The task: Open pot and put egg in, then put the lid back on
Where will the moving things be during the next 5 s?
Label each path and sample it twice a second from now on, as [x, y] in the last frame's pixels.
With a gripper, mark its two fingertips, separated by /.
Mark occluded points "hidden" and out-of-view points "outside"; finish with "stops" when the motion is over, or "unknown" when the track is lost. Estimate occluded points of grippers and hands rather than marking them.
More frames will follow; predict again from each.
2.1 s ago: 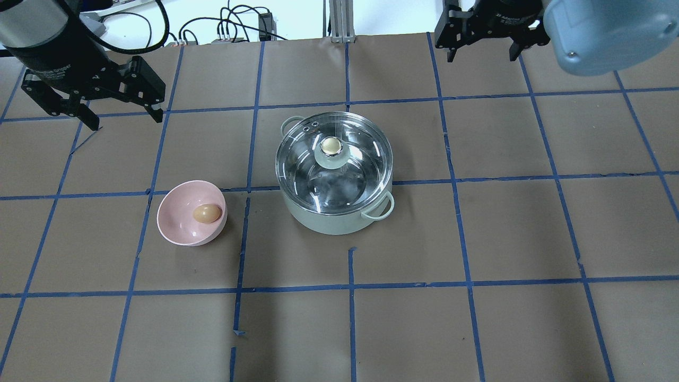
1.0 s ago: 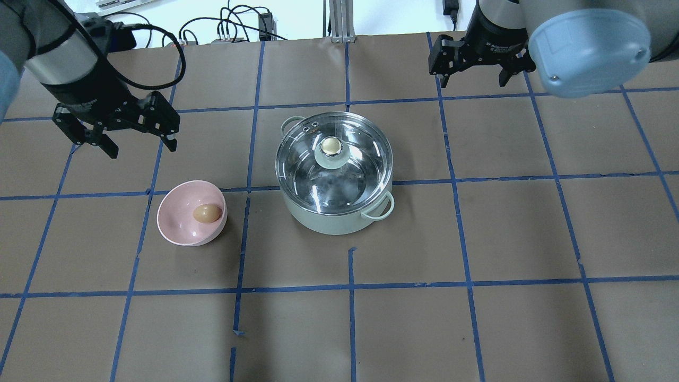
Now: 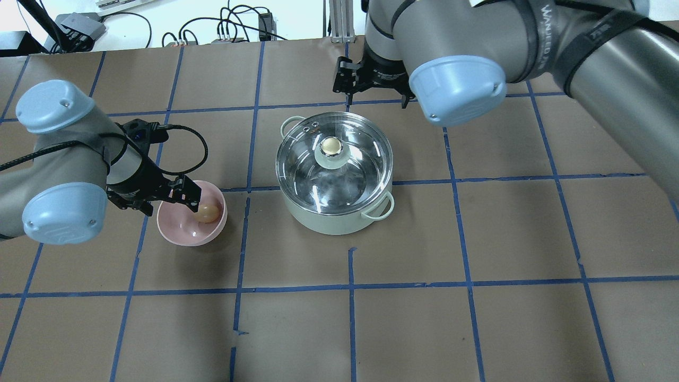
glass pot lid: [334, 162] [334, 162] [334, 162] [334, 162] [334, 162] [331, 160] [344, 147] [401, 121] [466, 107] [487, 114] [489, 115]
left gripper: [150, 213]/[196, 209] [171, 212]/[204, 207] [207, 221]/[212, 203] [207, 224]/[213, 204] [206, 224]/[213, 203] [204, 227]/[214, 202] [202, 230]/[215, 200] [199, 232]/[216, 197] stops
right gripper: [348, 104]/[404, 106] [315, 127]/[365, 129] [307, 136]/[357, 138] [307, 144]/[354, 146] [313, 146]/[349, 147] [318, 143]/[343, 144] [331, 126]/[356, 126] [389, 97]/[419, 97] [457, 82]/[490, 82] [479, 88]/[512, 88] [481, 91]/[514, 91]

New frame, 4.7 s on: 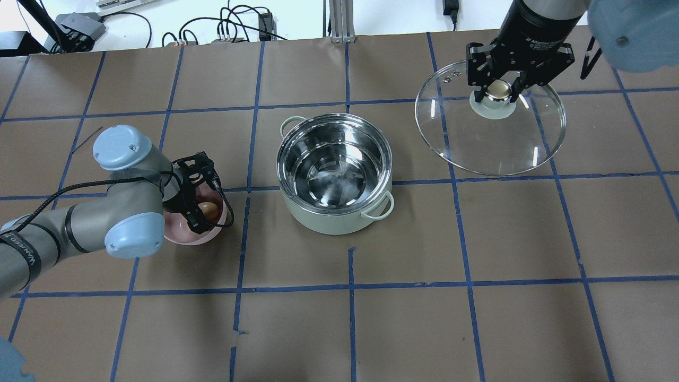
glass pot lid: [490, 117] [490, 115] [493, 116] [494, 116] [494, 117] [494, 117] [494, 117] [494, 117] [493, 117] [493, 115] [505, 114]
brown egg: [207, 210] [207, 208] [209, 209] [210, 211] [211, 212] [206, 202] [197, 178] [218, 154] [250, 132] [285, 135] [301, 149]
left gripper: [199, 230]/[216, 194] [201, 229]/[217, 194] [205, 230]/[217, 196] [206, 229]/[217, 199] [207, 227]/[216, 202] [204, 218]/[212, 193] [199, 195]/[202, 170] [215, 164]/[226, 151] [240, 132]/[265, 136] [274, 135]/[299, 138] [293, 149]/[315, 150]
right gripper: [482, 91]/[515, 91] [481, 90]/[514, 90] [484, 91]/[517, 91] [484, 92]/[517, 92] [485, 92]/[518, 92] [485, 92]/[518, 92] [485, 92]/[518, 92] [484, 92]/[517, 92] [484, 92]/[517, 92] [484, 91]/[517, 91] [495, 89]/[528, 89]

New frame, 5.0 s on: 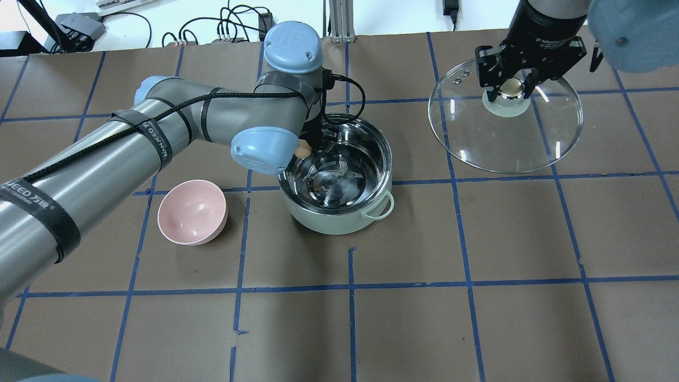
glass pot lid: [505, 114] [500, 114] [489, 114] [463, 122] [410, 133] [361, 142] [335, 153] [327, 161] [329, 161] stops
brown egg: [301, 149] [302, 153] [306, 163] stops
left gripper: [293, 149]/[315, 150] [291, 149]/[318, 150] [282, 139]/[320, 139] [188, 126]/[238, 122] [112, 117]/[174, 110] [94, 116]/[160, 108] stops
right gripper: [495, 89]/[528, 89] [490, 89]/[524, 89] [481, 88]/[516, 88] [453, 98]/[487, 98] [397, 108]/[429, 108] [348, 119]/[376, 119] [321, 132]/[348, 132] [313, 139]/[338, 139] stops

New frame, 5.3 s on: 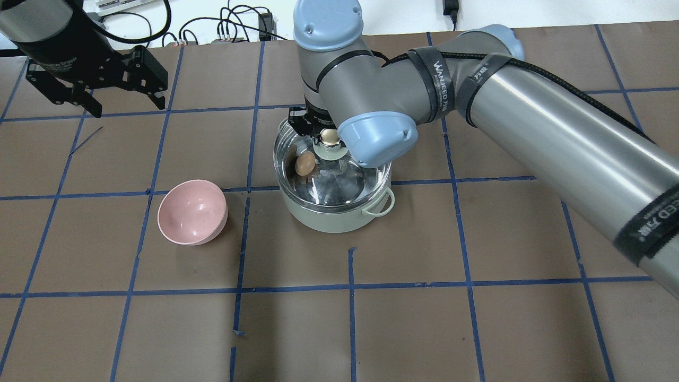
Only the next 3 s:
right gripper: [317, 138]/[343, 138] [313, 132]/[352, 134] [327, 123]/[377, 125] [387, 104]/[443, 105] [440, 93]/[500, 93] [450, 93]/[512, 93] [448, 97]/[510, 97]

